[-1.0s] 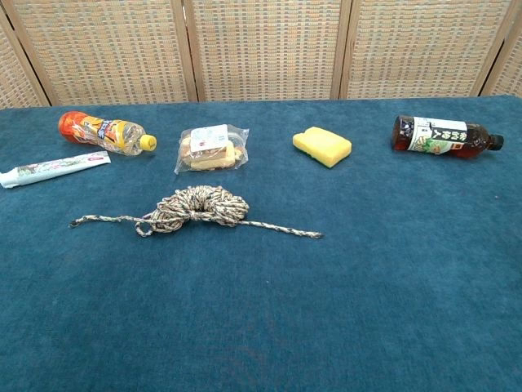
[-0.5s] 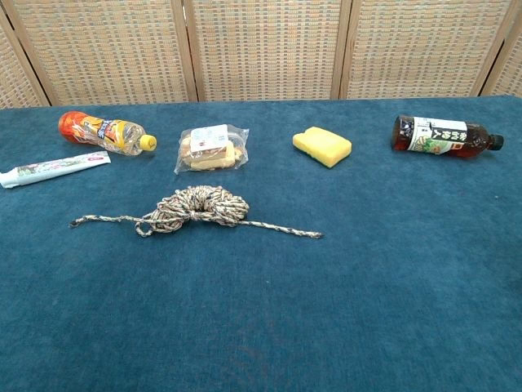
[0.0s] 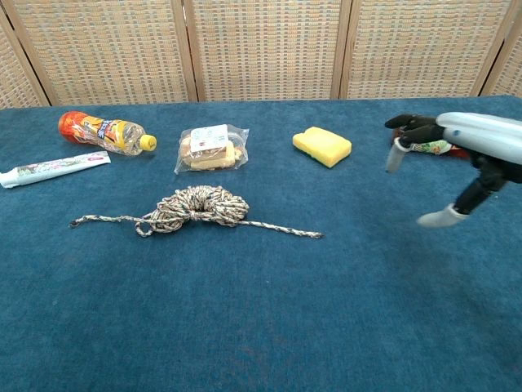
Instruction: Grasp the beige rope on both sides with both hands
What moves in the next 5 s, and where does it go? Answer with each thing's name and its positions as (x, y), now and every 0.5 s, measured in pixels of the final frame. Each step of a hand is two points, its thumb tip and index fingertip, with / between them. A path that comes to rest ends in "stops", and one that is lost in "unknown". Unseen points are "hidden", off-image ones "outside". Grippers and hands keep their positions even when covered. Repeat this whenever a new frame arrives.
left robot hand: outside outside outside outside outside outside (17, 217)/(52, 154) (52, 216)/(76, 179) (100, 218)/(111, 203) (104, 224)/(109, 216) (106, 222)/(108, 216)
right robot hand: (419, 221)/(390, 171) (306, 229)/(294, 203) (292, 234)/(287, 218) (295, 238)/(292, 227) (298, 237)/(298, 231) (300, 235)/(301, 229) (301, 234)/(302, 229) (303, 234)/(304, 228) (306, 234)/(307, 228) stops

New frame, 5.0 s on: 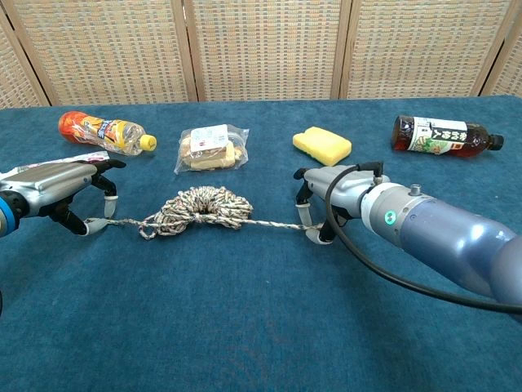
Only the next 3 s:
beige rope bundle: (202, 212) (202, 212) (203, 212) (204, 212) (201, 200) (217, 178) (226, 175)
left robot hand: (106, 222)/(108, 216) (108, 223)/(111, 217) (108, 224)/(113, 218) (107, 224)/(110, 219) (76, 187)/(78, 182) (31, 150)/(32, 145) (16, 149)/(17, 144)
right robot hand: (307, 232)/(308, 226) (308, 232)/(309, 226) (309, 229)/(311, 224) (310, 228)/(312, 222) (330, 204)/(331, 199) (388, 178)/(388, 172) (426, 175)/(427, 169)

